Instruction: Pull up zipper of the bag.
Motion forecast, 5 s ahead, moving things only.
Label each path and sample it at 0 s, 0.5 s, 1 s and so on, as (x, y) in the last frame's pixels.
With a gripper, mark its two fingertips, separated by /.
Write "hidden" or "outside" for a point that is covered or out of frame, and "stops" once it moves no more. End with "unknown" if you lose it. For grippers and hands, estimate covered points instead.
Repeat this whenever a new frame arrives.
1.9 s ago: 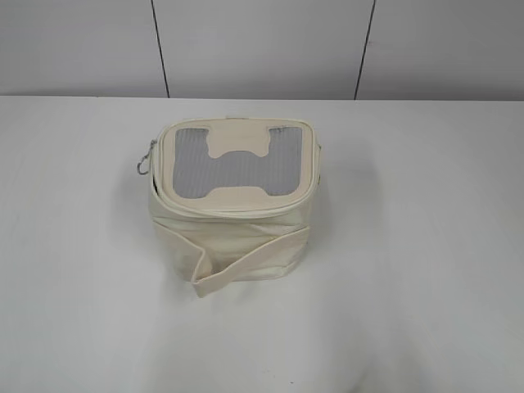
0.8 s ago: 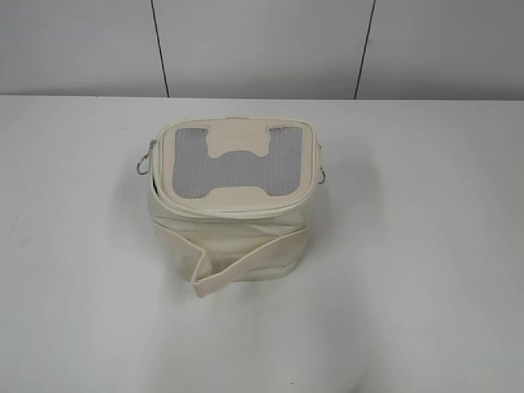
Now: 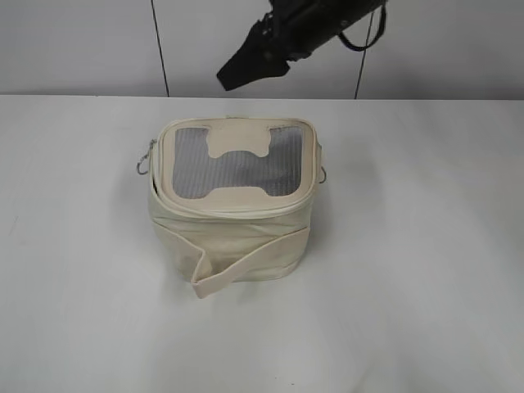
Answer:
metal ring zipper pull: (146, 160) (145, 159) (147, 144) (147, 144) (147, 144) (147, 144) (148, 143) (144, 143) (122, 173) (133, 211) (146, 219)
robot's left gripper: outside outside outside (87, 121)/(103, 148) (133, 136)/(140, 166) (141, 131)/(149, 161) (148, 139)/(154, 158) (142, 135)/(148, 154) (112, 170)/(119, 190) (133, 213)/(136, 235) (223, 263)/(223, 268)
robot's right gripper: (225, 76)/(235, 66) (194, 125)/(205, 117) (200, 129)/(203, 128) stops

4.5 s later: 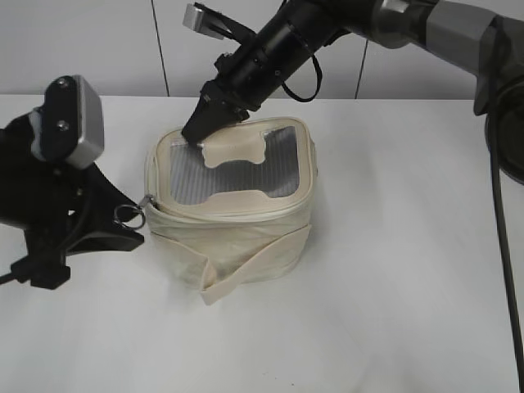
metal ring zipper pull: (133, 213) (146, 219) (159, 225) (172, 231) (176, 233) (174, 232) (180, 233) (186, 235) (220, 242) (250, 241) (235, 235)
robot's left gripper: (136, 215)/(138, 238) (226, 267)/(227, 271) (215, 234)/(216, 235) (136, 215)/(156, 242) (130, 238)/(152, 260) (149, 238)/(169, 261) (172, 230)/(189, 246) (188, 250)/(189, 250) (223, 262)/(223, 262) (250, 264)/(252, 266) (160, 221)/(177, 236)
robot's right gripper: (195, 132)/(197, 131) (198, 129)/(200, 129) (198, 129)/(200, 129) (199, 130)/(201, 130) (199, 130)/(201, 130) (199, 130)/(201, 130) (199, 130)/(201, 130) (199, 130)/(201, 130) (199, 131)/(201, 131) (201, 132)/(204, 132) (288, 75)/(302, 78)

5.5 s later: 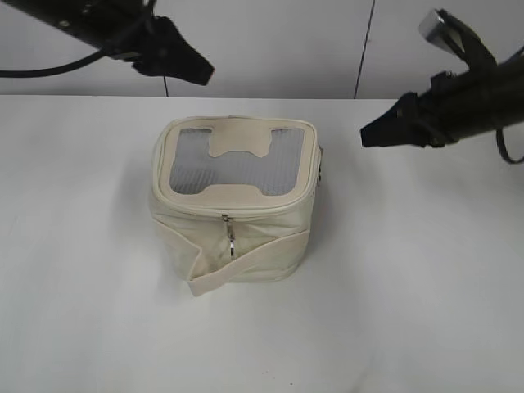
cream fabric bag: (233, 201) (233, 201) (233, 200) (233, 200) (233, 200) (233, 200) (232, 198) (230, 195) (228, 192) (229, 189) (231, 188)
metal ring zipper pull: (231, 237) (230, 238) (230, 236) (231, 234) (232, 231) (232, 232) (228, 230) (223, 224) (217, 219) (219, 215) (224, 212)
metal ring zipper pull: (320, 168) (321, 169) (320, 170) (320, 171) (319, 171) (320, 172) (306, 181) (282, 196) (257, 212) (246, 214) (240, 212)
robot's left gripper: (197, 67)/(212, 75) (280, 92)/(289, 103) (276, 117)/(283, 127) (279, 124)/(279, 125) (278, 124)/(279, 125) (279, 123)/(279, 124) (280, 123)/(281, 124) (280, 122)/(281, 122) (279, 123)/(280, 123) (277, 116)/(279, 116) (277, 113)/(279, 113)
robot's right gripper: (368, 133)/(381, 134) (360, 157)/(373, 155) (354, 166)/(369, 164) (315, 191)/(332, 183) (314, 181)/(332, 174) (317, 173)/(317, 173) (338, 190)/(339, 190) (307, 227)/(308, 226) (233, 239)/(234, 238) (247, 240)/(248, 240) (193, 229)/(195, 228)

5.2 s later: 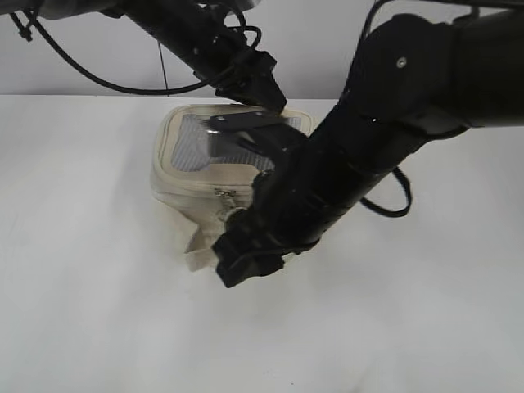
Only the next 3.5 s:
metal ring zipper pull: (227, 210) (219, 215) stops
robot's left gripper: (272, 105)/(283, 105) (235, 28)/(249, 27) outside outside stops
robot's right gripper: (217, 272)/(241, 259) (371, 247)/(402, 236) outside outside stops

